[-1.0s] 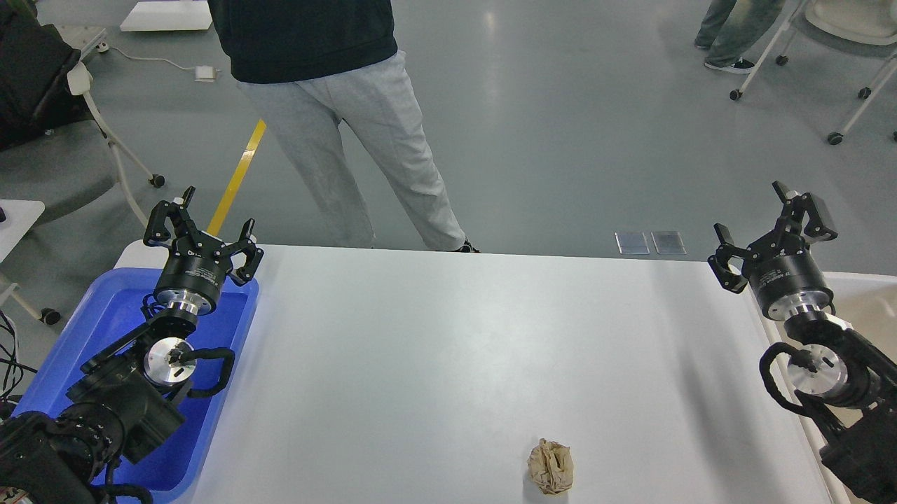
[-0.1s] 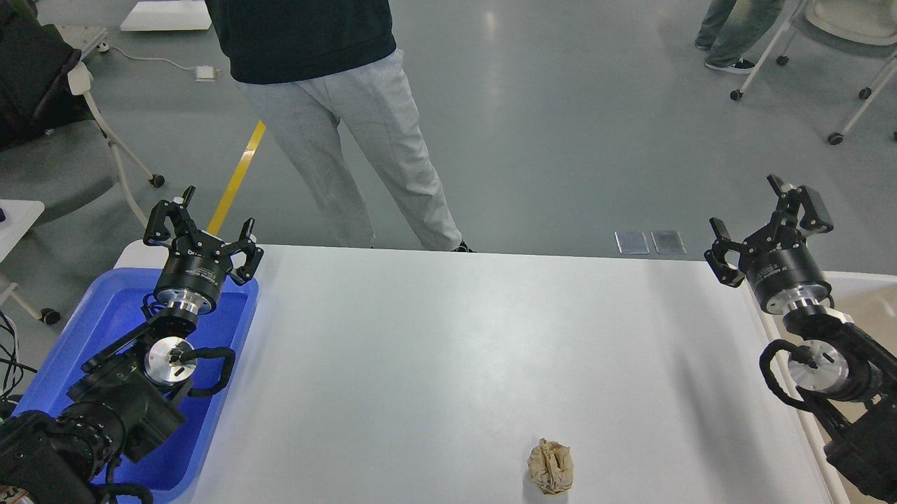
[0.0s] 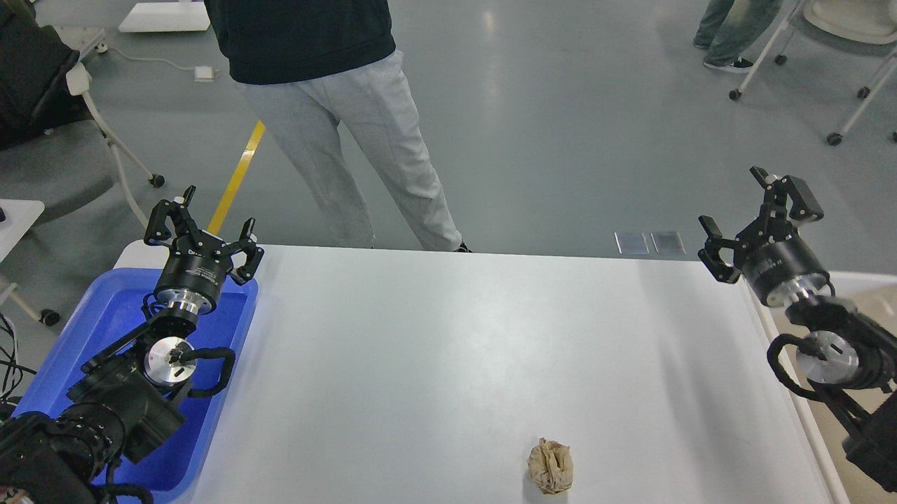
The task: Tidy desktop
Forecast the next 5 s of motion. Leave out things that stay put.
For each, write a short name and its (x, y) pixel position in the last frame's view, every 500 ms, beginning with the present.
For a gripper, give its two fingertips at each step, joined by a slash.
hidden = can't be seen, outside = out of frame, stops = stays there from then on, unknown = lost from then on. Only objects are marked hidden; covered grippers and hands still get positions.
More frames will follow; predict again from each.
crumpled brown paper ball: (551, 466) (551, 466) (551, 466) (551, 466) (551, 466) (551, 466) (551, 466) (557, 460) (585, 411) (631, 331) (696, 257)
robot's right gripper: (772, 168)/(720, 210) (682, 150)/(675, 202) (583, 251)/(618, 277) (541, 369)/(585, 352) (524, 439)/(562, 408) (528, 471)/(565, 438) (525, 469)/(551, 447) (542, 461)/(542, 461) (552, 435)/(552, 435) (610, 329)/(610, 329) (667, 256)/(667, 256)

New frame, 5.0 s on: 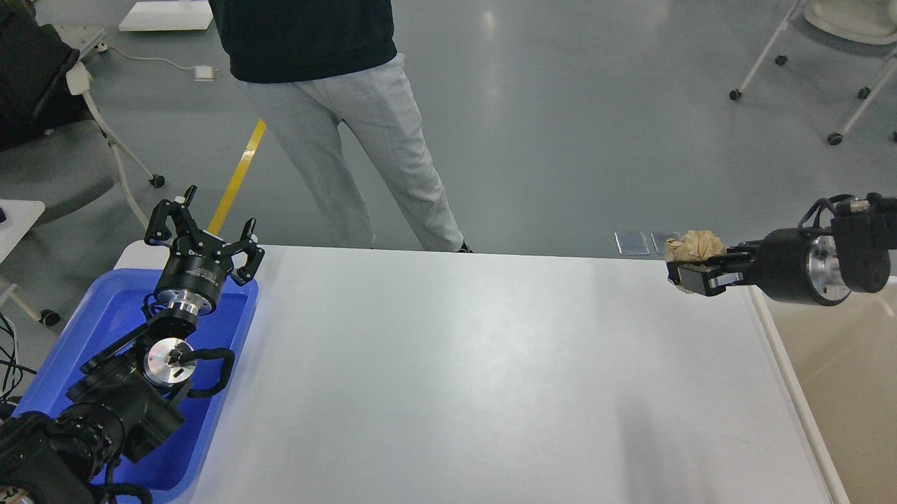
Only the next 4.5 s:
crumpled brown paper ball: (694, 258) (740, 244) (867, 294) (880, 327) (886, 358) (893, 378) hidden hidden hidden hidden
robot's right gripper: (666, 257)/(666, 257) (710, 238)/(710, 238) (840, 274)/(840, 274) outside outside outside outside outside (868, 269)/(851, 322) (799, 183)/(766, 235)

